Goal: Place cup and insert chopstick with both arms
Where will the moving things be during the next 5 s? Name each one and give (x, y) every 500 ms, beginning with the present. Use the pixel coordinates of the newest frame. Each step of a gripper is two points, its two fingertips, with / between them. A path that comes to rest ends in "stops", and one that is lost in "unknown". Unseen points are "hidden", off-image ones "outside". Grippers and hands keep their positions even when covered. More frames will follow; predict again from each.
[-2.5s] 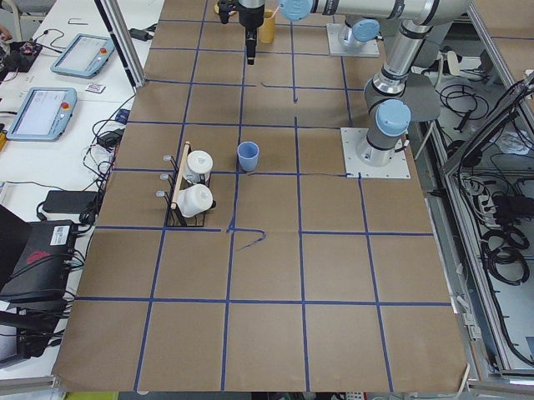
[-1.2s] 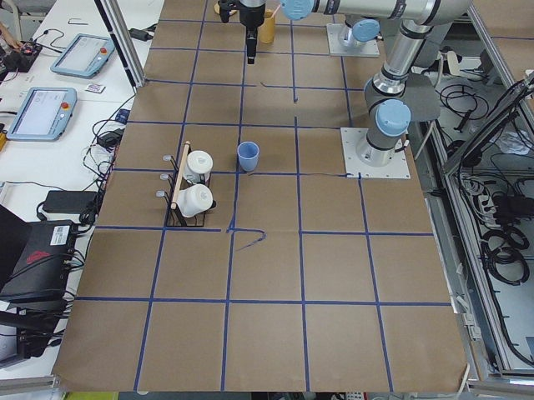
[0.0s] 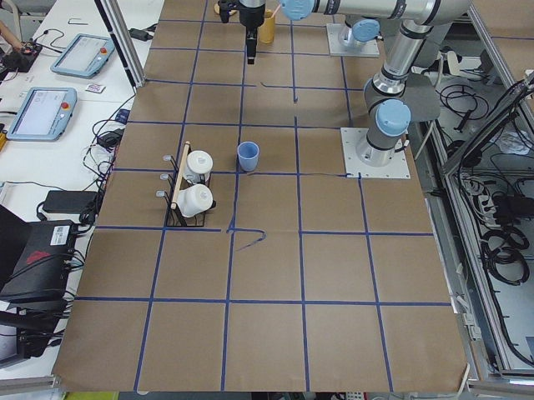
light blue cup: (248, 156) (248, 156) (248, 156) (248, 156) (248, 156) (248, 156) (247, 147) (248, 122) (255, 86) (257, 76) (258, 75)
robot's left gripper: (251, 65)/(251, 49) (251, 66)/(251, 49) (249, 88)/(250, 71) (252, 137)/(253, 120) (250, 149)/(252, 133) (250, 148)/(251, 142) (251, 144)/(251, 144) (247, 108)/(247, 107) (257, 72)/(257, 71) (258, 65)/(258, 64) (259, 68)/(259, 67)
robot's right gripper: outside outside (278, 10)/(282, 1) (283, 13)/(286, 4) (283, 11)/(285, 7) (283, 10)/(284, 7) (283, 10)/(284, 8) (283, 9)/(284, 8) (283, 3)/(283, 2) outside outside

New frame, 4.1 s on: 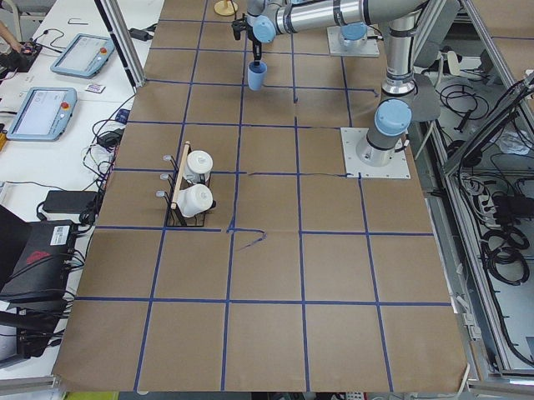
robot's left gripper: (257, 68)/(257, 67) (259, 66)/(259, 65) (259, 69)/(259, 66) (250, 66)/(249, 54) (245, 58)/(246, 43) (253, 68)/(257, 53) stops
robot's right gripper: outside outside outside outside outside (269, 5)/(271, 5) (261, 27)/(263, 26) (258, 30)/(260, 29) (259, 33)/(262, 32) (245, 25)/(262, 23) (241, 10)/(255, 5)

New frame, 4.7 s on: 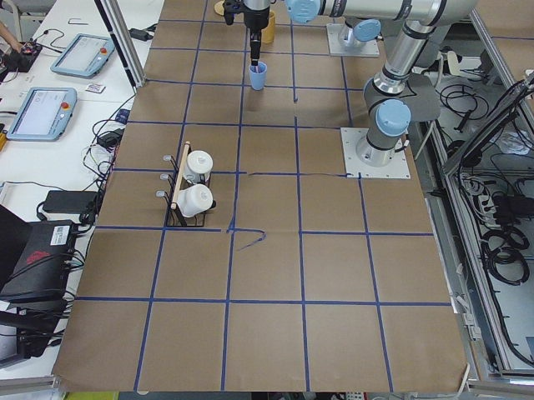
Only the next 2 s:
robot's right gripper: (240, 18)/(258, 16) (245, 3)/outside outside stops

